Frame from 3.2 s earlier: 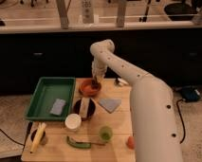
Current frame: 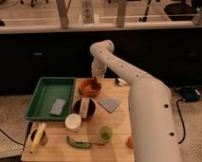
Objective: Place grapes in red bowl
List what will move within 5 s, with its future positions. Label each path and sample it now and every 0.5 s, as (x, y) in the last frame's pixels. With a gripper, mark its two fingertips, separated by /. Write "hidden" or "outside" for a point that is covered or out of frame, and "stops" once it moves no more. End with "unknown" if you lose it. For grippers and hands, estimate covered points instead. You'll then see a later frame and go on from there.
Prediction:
dark grapes: (95, 84) (94, 85) (93, 86) (91, 86) stops
robot gripper: (95, 81)/(98, 84) (95, 81)/(98, 84) (95, 81)/(99, 84) (95, 80)/(99, 84) (93, 78)/(101, 85) (91, 74)/(103, 86) (90, 73)/(104, 86) stops

